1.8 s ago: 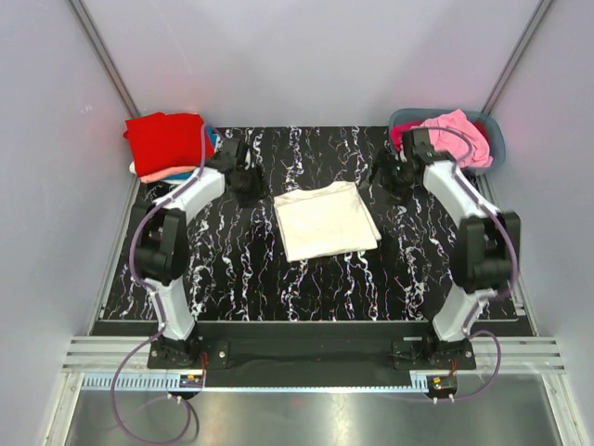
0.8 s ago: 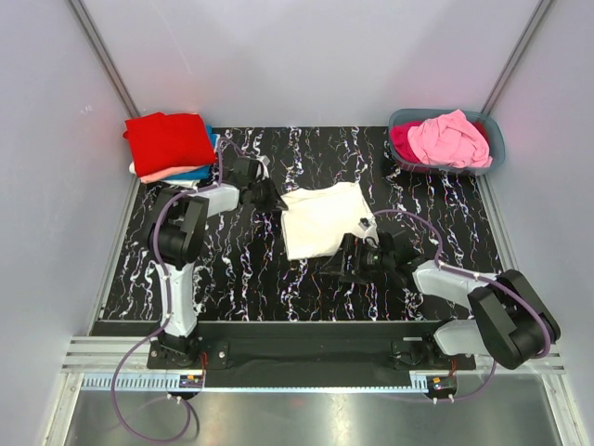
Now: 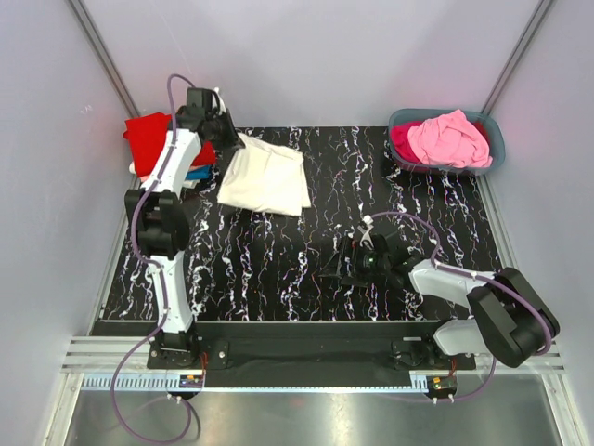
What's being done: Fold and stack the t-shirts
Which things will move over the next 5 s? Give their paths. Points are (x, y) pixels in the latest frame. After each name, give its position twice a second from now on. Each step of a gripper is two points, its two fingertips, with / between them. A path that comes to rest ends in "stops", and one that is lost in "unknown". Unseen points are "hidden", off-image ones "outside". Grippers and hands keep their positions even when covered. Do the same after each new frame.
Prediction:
folded cream t-shirt: (266, 177) (238, 163) (218, 140) (214, 157) stops
robot's left gripper: (243, 145)/(243, 145) (219, 128)/(219, 128) (194, 84)/(196, 83) (186, 89)/(198, 85) (214, 137)/(237, 138) (209, 133)/(231, 137) (218, 137)/(219, 138) (198, 135)/(198, 135) (165, 128)/(183, 126) (153, 151)/(175, 144) (164, 144)/(182, 137)

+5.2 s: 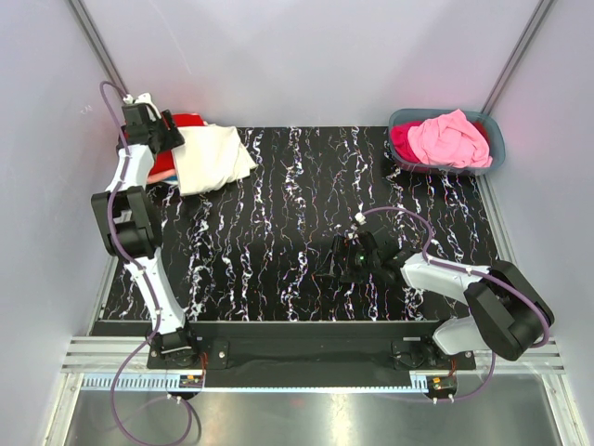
folded cream t-shirt: (211, 159) (211, 159) (211, 159) (211, 158) (200, 146) (189, 132) (182, 120) (185, 119) (184, 119) (179, 118) (171, 115)
robot's left gripper: (164, 145)/(181, 138) (171, 148)/(185, 142) (173, 150)/(186, 144) (187, 148)/(187, 148) (177, 125)/(177, 124) (163, 95)/(164, 95) (161, 90)/(161, 90) (173, 89)/(173, 89) (163, 85)/(164, 84) (161, 84)/(161, 84) (148, 79)/(148, 79)

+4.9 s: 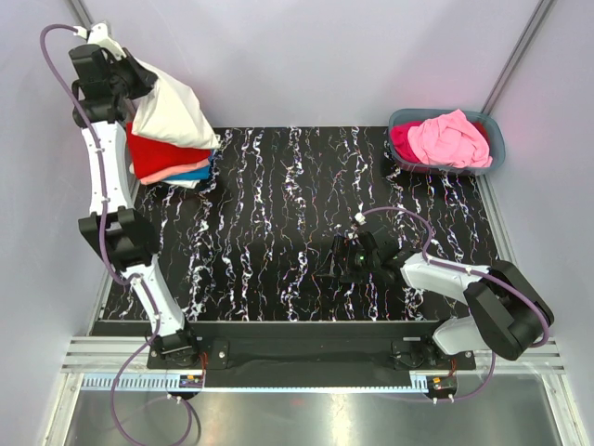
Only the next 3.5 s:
folded cream t-shirt: (172, 111) (169, 130) (167, 144) stops
robot's left gripper: (152, 75)/(153, 75) (138, 121)/(139, 120) (117, 136)/(129, 130) (119, 167)/(134, 153) (124, 198)/(134, 177) (125, 208)/(135, 185) (208, 230)/(235, 221) (211, 240)/(242, 241)

